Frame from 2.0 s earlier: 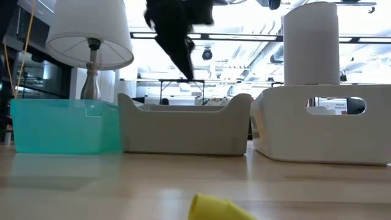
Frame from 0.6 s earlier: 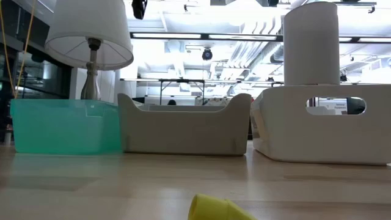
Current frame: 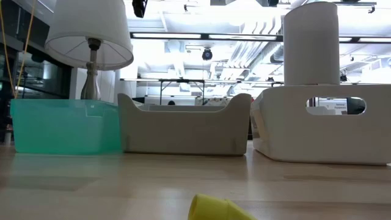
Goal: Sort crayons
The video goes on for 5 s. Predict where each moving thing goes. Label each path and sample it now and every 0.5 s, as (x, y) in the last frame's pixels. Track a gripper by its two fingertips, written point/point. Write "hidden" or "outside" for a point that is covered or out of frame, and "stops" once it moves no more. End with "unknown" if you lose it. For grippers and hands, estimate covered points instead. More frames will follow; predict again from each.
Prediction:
robot's right gripper: outside outside outside outside (282, 66)/(293, 73) (289, 110)/(297, 111) (284, 116)/(293, 116) (303, 130)/(317, 131) (297, 141)/(310, 140) (303, 147)/(317, 146) (311, 148)/(311, 148)

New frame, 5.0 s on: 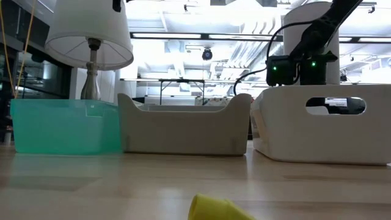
dark crayon: hidden hidden hidden hidden (228, 4) hidden hidden hidden hidden hidden (187, 66)
robot's right gripper: (310, 148)/(311, 148) (309, 145)/(310, 145) (292, 112)/(292, 112) (236, 26)/(236, 26) outside outside outside outside outside (197, 13)/(197, 13) (197, 112)/(197, 112)

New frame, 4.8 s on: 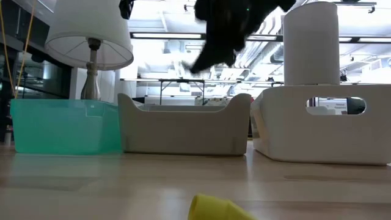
robot's left gripper: outside outside outside outside outside outside outside (142, 62)/(145, 60) (111, 123)/(118, 124) (116, 137)/(121, 138) (118, 133)/(122, 134)
robot's right gripper: (193, 78)/(193, 78) (199, 124)/(199, 124) (197, 123)/(200, 124) (215, 57)/(216, 63) outside/(232, 10) outside outside outside outside/(233, 3) outside/(233, 6) outside/(233, 7)

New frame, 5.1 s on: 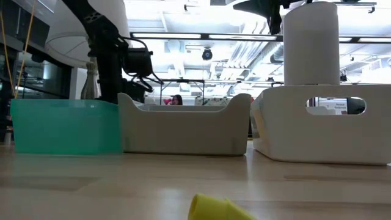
robot's left gripper: (117, 132)/(121, 134) (116, 139)/(120, 141) (115, 142)/(116, 142) (116, 136)/(116, 136) (156, 43)/(156, 43) outside outside outside (194, 89)/(194, 89) (190, 118)/(190, 118) (175, 98)/(173, 98)
robot's right gripper: outside/(233, 7) outside/(234, 8) outside/(234, 8) outside/(234, 9) outside/(234, 11) outside outside outside outside stops

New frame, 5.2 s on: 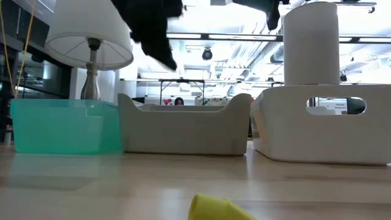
robot's left gripper: (176, 65)/(176, 60) outside (154, 2)/outside (154, 3)/outside (154, 3)/outside (154, 4)/outside (154, 5)/outside (154, 6)/outside (153, 7)/outside outside outside
robot's right gripper: outside outside outside outside outside/(234, 7) (290, 102)/(300, 104) (300, 135)/(310, 135) (301, 146)/(310, 145) (306, 147)/(307, 147) (279, 102)/(279, 102) outside

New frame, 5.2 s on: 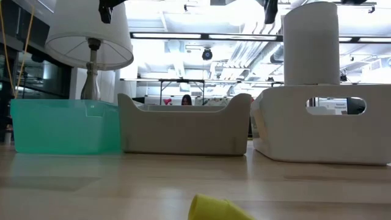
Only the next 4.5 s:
robot's left gripper: outside outside outside outside outside outside (126, 72)/(132, 70) (124, 119)/(129, 121) (124, 132)/(129, 134) (121, 138)/(126, 139)
robot's right gripper: outside outside (192, 87)/(192, 87) (194, 108)/(194, 108) (208, 83)/(208, 88) (264, 45)/(264, 57) (261, 46)/(266, 56) (255, 44)/(261, 56) stops

